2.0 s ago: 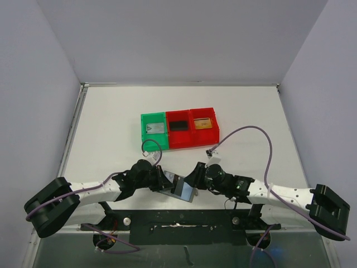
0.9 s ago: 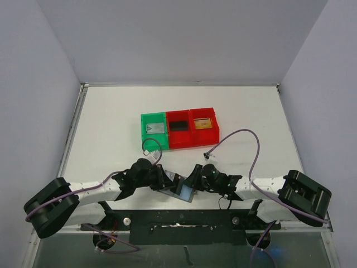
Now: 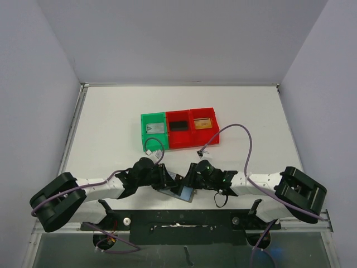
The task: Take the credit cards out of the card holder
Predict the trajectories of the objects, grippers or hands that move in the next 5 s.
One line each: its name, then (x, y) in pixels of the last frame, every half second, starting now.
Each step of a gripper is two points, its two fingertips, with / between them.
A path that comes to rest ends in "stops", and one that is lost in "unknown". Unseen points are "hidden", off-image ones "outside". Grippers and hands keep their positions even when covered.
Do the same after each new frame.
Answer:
black credit card: (177, 185) (176, 183) (176, 177) (176, 171) (178, 167) (178, 166) (177, 166) (175, 160) (173, 159) (171, 157) (170, 154)
robot's left gripper: (176, 185)/(177, 185) (177, 185)/(177, 185) (176, 181)/(176, 181) (176, 172)/(176, 172) (177, 169)/(177, 169) (178, 168)/(178, 168) (177, 168)/(177, 168) (176, 163)/(176, 163) (173, 161)/(173, 161) (170, 159)/(170, 159) (169, 157)/(169, 157)
robot's right gripper: (182, 183)/(185, 183) (184, 183)/(186, 184) (182, 178)/(187, 179) (179, 169)/(192, 171) (183, 162)/(196, 163) (186, 158)/(197, 160) (187, 158)/(196, 160) (186, 158)/(193, 160) (182, 154)/(186, 156) (180, 153)/(183, 154) (174, 151)/(175, 151)

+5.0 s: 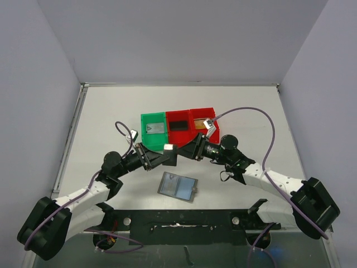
black credit card: (170, 155) (170, 152) (172, 151) (177, 146) (181, 141) (179, 134) (178, 127) hidden hidden hidden hidden
robot's left gripper: (169, 157)/(169, 157) (170, 155)/(170, 155) (170, 154)/(170, 154) (170, 154)/(170, 154) (163, 150)/(166, 147) (128, 136)/(141, 132) (107, 143)/(122, 138) (106, 143)/(122, 139) (107, 143)/(122, 138) stops
robot's right gripper: (175, 151)/(177, 151) (173, 151)/(173, 151) (174, 150)/(175, 150) (174, 151)/(174, 151) (187, 138)/(187, 138) (199, 128)/(199, 128) (187, 124)/(187, 124) (180, 122)/(180, 122) (178, 119)/(178, 119) (177, 125)/(178, 120) (177, 126)/(179, 119)

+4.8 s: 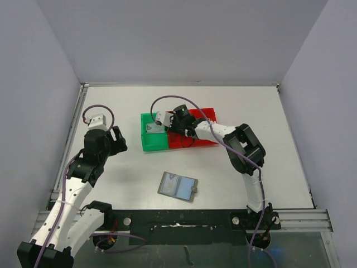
robot's left gripper: (109, 143)/(124, 140) (110, 144)/(125, 140) (110, 144)/(125, 140) (111, 144)/(126, 140) (111, 143)/(127, 140) (113, 144)/(128, 141) (114, 144)/(129, 141) (119, 144)/(132, 142) (152, 168)/(160, 167) (161, 178)/(164, 178) (162, 178)/(165, 177)
robot's right gripper: (177, 126)/(178, 120) (177, 125)/(180, 117) (176, 120)/(181, 112) (184, 103)/(202, 95) (190, 132)/(204, 132) (163, 169)/(178, 171) (166, 177)/(178, 179) (175, 177)/(178, 178) (174, 176)/(174, 176) (174, 174)/(174, 174) (172, 180)/(175, 180)

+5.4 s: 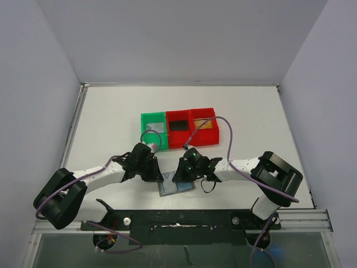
robot's left gripper: (163, 180)/(164, 180) (164, 178)/(164, 178) (161, 177)/(164, 176) (163, 176)/(172, 176) (164, 179)/(170, 179) stops
robot's right gripper: (173, 180)/(173, 180) (177, 180)/(177, 180) (177, 181)/(177, 181) (177, 180)/(177, 180) (178, 180)/(178, 180) (178, 181)/(178, 181) (180, 181)/(181, 181) (174, 179)/(176, 179) (178, 180)/(180, 181) (177, 181)/(177, 181) (180, 179)/(180, 179)

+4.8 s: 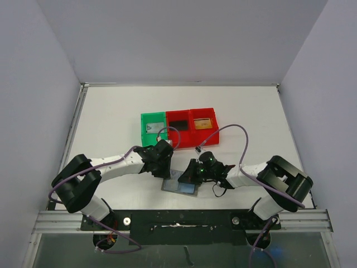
silver credit card: (173, 181) (174, 181) (174, 181) (174, 181) (175, 181) (175, 181) (175, 181) (176, 181) (175, 180) (181, 180) (182, 180)
robot's right gripper: (178, 180)/(178, 180) (178, 181)/(179, 181) (177, 180)/(180, 182) (177, 180)/(180, 181) (177, 179)/(181, 181) (180, 181)/(180, 181) (182, 180)/(182, 180) (177, 182)/(181, 183) (180, 182)/(180, 182) (186, 181)/(186, 181) (187, 182)/(187, 182)

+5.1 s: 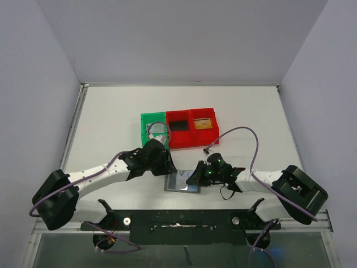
silver credit card: (182, 180) (181, 180) (180, 180) (180, 180) (183, 180) (181, 180) (182, 180) (189, 179) (191, 168) (186, 169) hidden
robot's left gripper: (171, 173)/(176, 172) (174, 180)/(174, 180) (174, 180)/(174, 180) (174, 180)/(174, 180) (175, 181)/(175, 181) (176, 181)/(176, 181) (176, 181)/(176, 181) (175, 180)/(175, 180) (165, 169)/(171, 167) (133, 153)/(143, 149) (110, 141)/(125, 136)
robot's right gripper: (187, 182)/(187, 182) (187, 182)/(187, 182) (183, 178)/(185, 180) (185, 181)/(185, 181) (187, 179)/(189, 180) (183, 177)/(185, 179) (182, 179)/(182, 179) (190, 180)/(190, 180) (193, 166)/(193, 166) (187, 168)/(187, 168) (178, 137)/(178, 137)

